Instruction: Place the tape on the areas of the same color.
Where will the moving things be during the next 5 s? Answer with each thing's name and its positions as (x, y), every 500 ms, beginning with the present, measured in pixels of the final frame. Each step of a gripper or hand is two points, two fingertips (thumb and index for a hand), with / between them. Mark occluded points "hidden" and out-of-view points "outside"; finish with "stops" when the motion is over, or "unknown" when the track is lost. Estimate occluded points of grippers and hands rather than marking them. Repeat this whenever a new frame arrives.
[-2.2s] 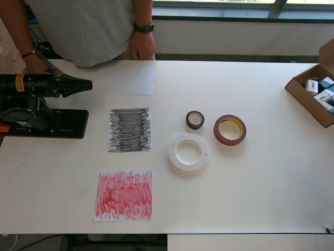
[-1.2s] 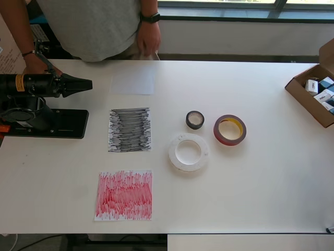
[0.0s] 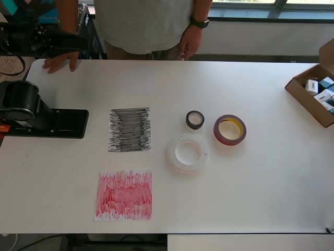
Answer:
hand on the left: (72, 71)/(49, 73) (95, 68)/(71, 69) stops
hand on the right: (181, 54)/(183, 59) (197, 56)/(198, 60) (205, 56)/(204, 59) stops
robot's right gripper: (87, 44)/(87, 44) (134, 8)/(134, 8) (185, 17)/(185, 17) (209, 47)/(209, 47) (190, 84)/(190, 84) (180, 101)/(180, 101) (180, 111)/(180, 111) (193, 121)/(192, 121) (199, 120)/(197, 125) (195, 119)/(194, 125) (193, 119)/(191, 124)

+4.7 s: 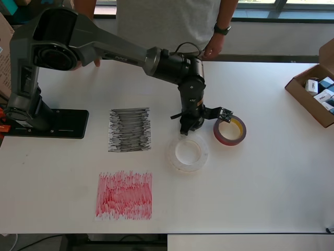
small black tape roll: (195, 120) (195, 120) (193, 120) (193, 118) (171, 121) (148, 124) (126, 127) (126, 127) (128, 127) (130, 126) (131, 126)
hand on the left: (98, 66)/(70, 71) (98, 66)/(70, 71) (98, 66)/(70, 71) (98, 66)/(70, 71) (98, 66)/(71, 70) (98, 67)/(73, 70) (100, 67)/(79, 71) stops
robot's right gripper: (194, 120)/(193, 126) (193, 119)/(191, 124) (190, 122)/(189, 127) (192, 122)/(191, 124) (179, 118)/(179, 120) (147, 126)/(147, 128) (125, 130)/(126, 132) (127, 131)/(127, 133) (129, 130)/(129, 132) (130, 126)/(131, 135) (135, 113)/(136, 123)

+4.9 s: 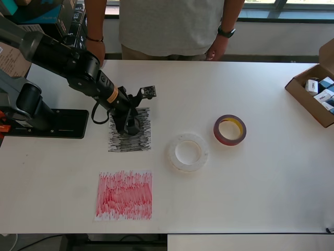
large white tape roll: (188, 152) (188, 152) (188, 152) (188, 152) (188, 152) (188, 142) (183, 101) (183, 101) (183, 101) (183, 101) (184, 105)
hand on the left: (101, 67)/(81, 71) (99, 67)/(74, 70) (98, 67)/(73, 70) (101, 63)/(77, 69) (103, 61)/(79, 68) (104, 61)/(80, 68) stops
hand on the right: (208, 58)/(209, 61) (208, 58)/(209, 61) (211, 50)/(210, 54) (195, 70)/(188, 80) (177, 98)/(179, 113) (165, 112)/(176, 130) (168, 72)/(173, 86) (177, 62)/(181, 71) (185, 61)/(188, 68) (191, 65)/(194, 71) (200, 77)/(198, 88)
robot's right gripper: (136, 116)/(137, 126) (149, 104)/(150, 115) (184, 101)/(182, 113) (209, 103)/(206, 116) (209, 125)/(206, 137) (203, 135)/(201, 146) (200, 138)/(199, 149) (202, 123)/(202, 134) (195, 111)/(196, 122) (176, 87)/(178, 97) (177, 87)/(179, 97)

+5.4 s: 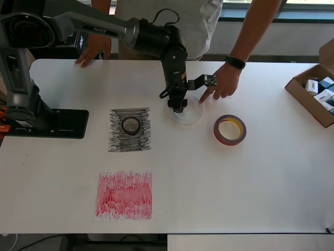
large white tape roll: (186, 109) (188, 126) (189, 134) (190, 137) (190, 138) (190, 138) (190, 138) (190, 138) (187, 139) (187, 137) (187, 134)
hand on the left: (106, 60)/(81, 67) (106, 60)/(81, 67) (106, 60)/(81, 67) (107, 60)/(81, 67) (108, 60)/(81, 67) (109, 60)/(87, 65) (109, 60)/(95, 63) (109, 60)/(96, 63) (106, 59)/(96, 60) (114, 45)/(107, 48) (124, 27)/(121, 35)
hand on the right: (207, 88)/(200, 103) (212, 108)/(204, 126) (209, 95)/(204, 109) (202, 61)/(202, 67) (203, 52)/(202, 56) (204, 52)/(203, 56) (204, 52)/(204, 56) (204, 53)/(204, 56) (204, 51)/(204, 54) (204, 40)/(205, 44) (204, 27)/(205, 31)
robot's right gripper: (179, 97)/(180, 106) (179, 110)/(179, 119) (186, 105)/(187, 114) (188, 100)/(189, 109) (193, 122)/(192, 133) (189, 142)/(186, 154) (187, 143)/(184, 154) (184, 145)/(182, 156) (183, 150)/(182, 155) (183, 151)/(182, 155) (184, 144)/(183, 149)

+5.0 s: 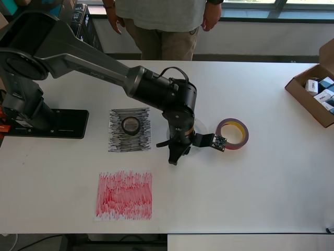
large white tape roll: (187, 134) (182, 97) (159, 63) (142, 68) (134, 74) (133, 82) (133, 85) stops
hand on the left: (124, 27)/(121, 35) outside outside (158, 42)/(153, 47) (158, 43)/(154, 47) (158, 44)/(155, 48) (159, 46)/(156, 50) (159, 47)/(157, 51) (160, 48)/(158, 53) (161, 51)/(159, 56) outside
hand on the right: (204, 27)/(205, 31) (218, 39)/(220, 43) (236, 58)/(238, 62) (238, 60)/(241, 64) (239, 61)/(243, 65) (239, 61)/(243, 65) stops
robot's right gripper: (184, 144)/(183, 149) (190, 93)/(191, 97) (163, 71)/(164, 74) (148, 74)/(149, 77) (135, 82)/(136, 85) (136, 82)/(136, 82) (136, 83)/(136, 83) (135, 73)/(135, 73) (140, 67)/(141, 69) (148, 71)/(149, 73) (172, 91)/(172, 95)

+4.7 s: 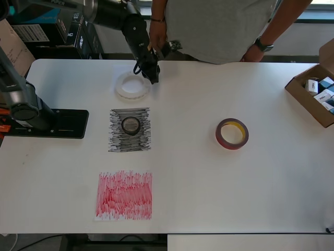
red tape roll: (232, 134) (232, 134) (232, 134) (230, 123) (193, 103) (184, 99) stops
hand on the left: (162, 52)/(160, 57) outside (158, 42)/(156, 47) (158, 41)/(156, 46) (158, 41)/(156, 45) (157, 41)/(155, 46) (156, 42)/(155, 46) (156, 42)/(154, 47) outside (159, 44)/(157, 49) (160, 43)/(158, 48)
hand on the right: (241, 61)/(244, 65) (243, 60)/(246, 63) (239, 112)/(243, 116) (235, 117)/(240, 121) (200, 97)/(205, 102) (201, 82)/(205, 87) (212, 68)/(216, 74) (221, 57)/(224, 63) (216, 61)/(221, 64) (217, 61)/(222, 64) (219, 61)/(223, 64)
robot's right gripper: (154, 76)/(156, 79) (184, 105)/(184, 110) (215, 126)/(214, 131) (236, 122)/(235, 126) (229, 119)/(228, 123) (228, 122)/(227, 124) (219, 113)/(219, 113) (218, 97)/(218, 98) (193, 67)/(193, 68) (168, 81)/(168, 81) (167, 93)/(167, 94)

